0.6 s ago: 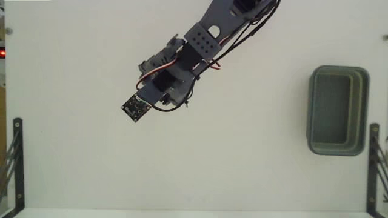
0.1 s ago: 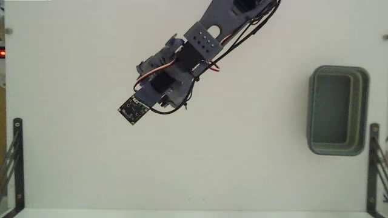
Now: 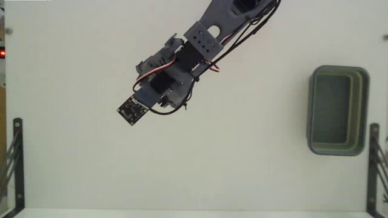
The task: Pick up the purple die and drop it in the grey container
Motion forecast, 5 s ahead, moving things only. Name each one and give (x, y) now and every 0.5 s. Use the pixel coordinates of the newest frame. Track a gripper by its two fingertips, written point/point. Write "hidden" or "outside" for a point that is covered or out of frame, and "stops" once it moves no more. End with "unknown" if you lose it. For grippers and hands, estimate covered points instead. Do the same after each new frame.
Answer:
purple light-up die: hidden hidden hidden hidden (184, 109) (233, 131) (279, 135) (323, 128) (342, 121) (342, 122) (326, 131)
gripper: (154, 95)/(172, 79) (151, 96)/(170, 80) (150, 97)/(170, 80) (154, 103)/(173, 86) (182, 124)/(196, 102) (230, 144)/(235, 118) (285, 147)/(280, 120) (330, 134)/(317, 109) (355, 123)/(338, 100) (356, 122)/(338, 99) (359, 120)/(322, 74)

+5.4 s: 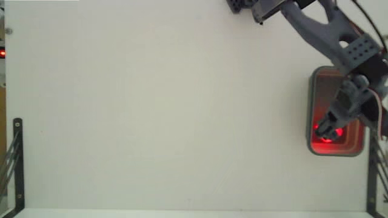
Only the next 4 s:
gripper: (359, 120)/(322, 74) (359, 120)/(322, 74) (358, 120)/(321, 74) (340, 121)/(309, 72) (315, 118)/(292, 66) (288, 108)/(276, 55) (271, 98)/(266, 46) (261, 92)/(261, 41) (262, 91)/(261, 41)

